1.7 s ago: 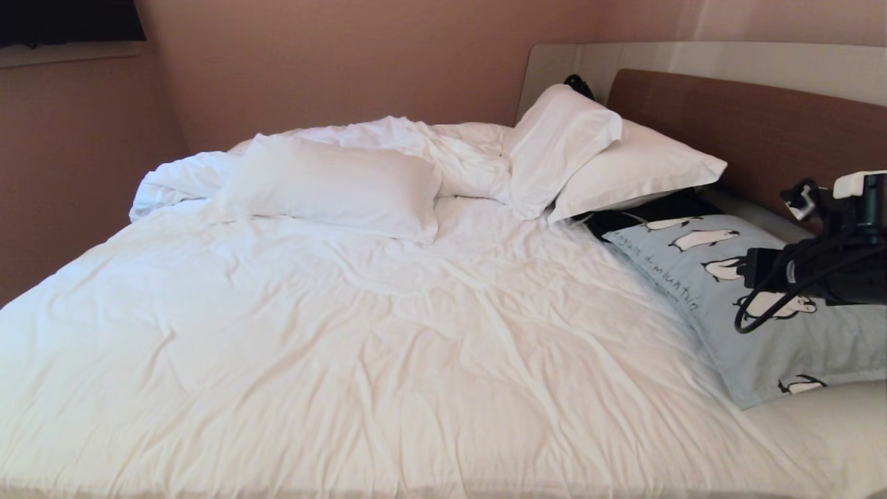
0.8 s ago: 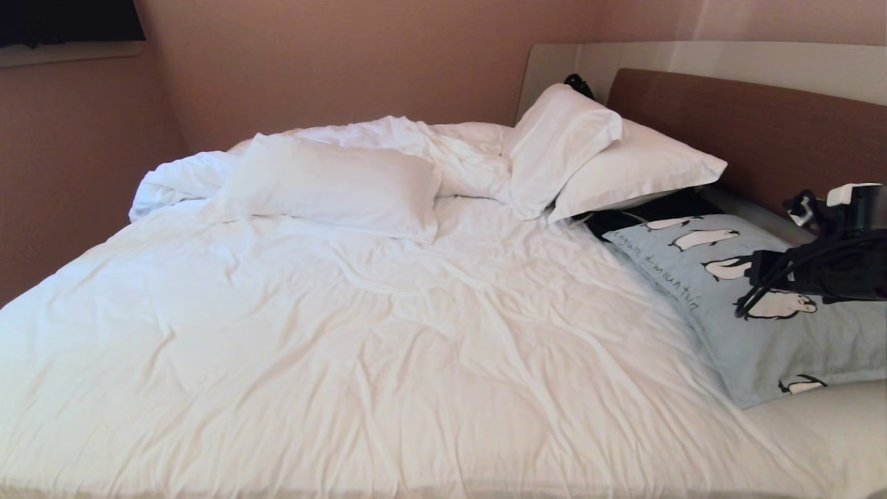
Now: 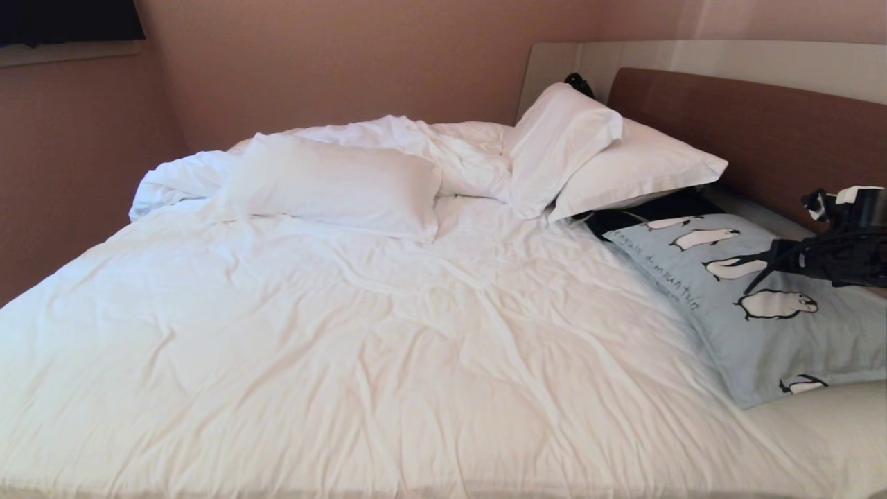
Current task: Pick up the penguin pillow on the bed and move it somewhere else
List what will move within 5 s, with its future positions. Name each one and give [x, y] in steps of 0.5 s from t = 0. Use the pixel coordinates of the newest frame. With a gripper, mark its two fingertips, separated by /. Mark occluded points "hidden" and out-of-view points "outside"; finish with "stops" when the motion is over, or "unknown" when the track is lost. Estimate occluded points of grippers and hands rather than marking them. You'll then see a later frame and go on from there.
blue penguin pillow: [762, 302] [762, 302] [762, 302] [762, 302] [763, 301] [764, 301] [764, 301] [764, 301] [765, 299] [769, 294] [789, 276]
robot's right gripper: [756, 245]/[781, 248] [749, 246]/[795, 252] [760, 241]/[817, 248] [750, 256]/[809, 265] [744, 272]/[801, 282] [739, 284]/[794, 293] [735, 294]/[791, 303] [738, 301]/[784, 308] [755, 294]/[777, 298] [780, 265]/[785, 266] [804, 228]/[807, 229]

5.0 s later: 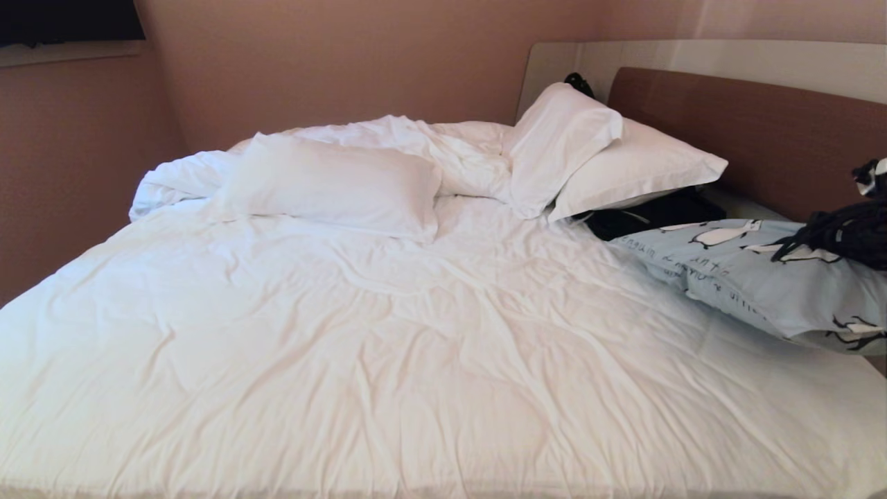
blue penguin pillow: [789, 276] [811, 262] [836, 248] [855, 245] [871, 244] [873, 276] [869, 288] [865, 295] [866, 304] [875, 315] [882, 326]
robot's right gripper: [804, 228]/[807, 229] [834, 199]/[837, 200] outside outside outside outside outside outside outside [838, 198]/outside outside

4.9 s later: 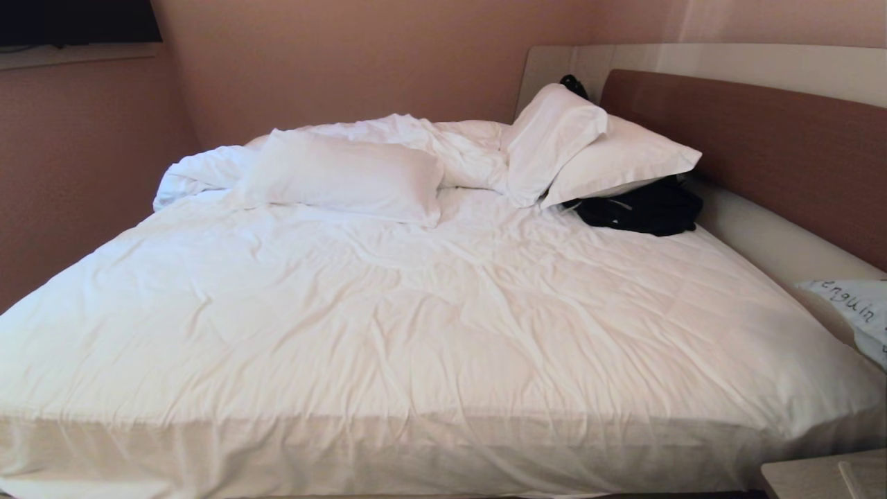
blue penguin pillow: [882, 323] [882, 336] [880, 381] [881, 432] hidden hidden hidden hidden hidden hidden hidden

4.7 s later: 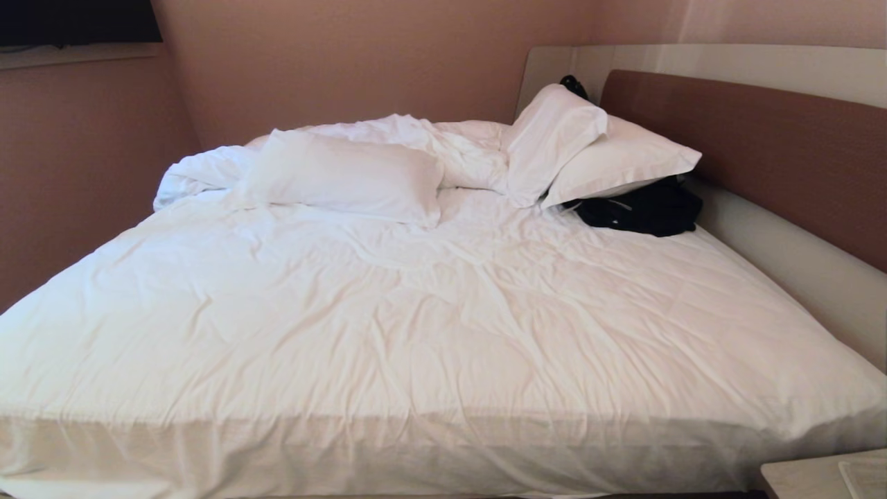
robot's right gripper: outside outside [884, 349]/[884, 349] outside outside outside outside outside outside outside outside

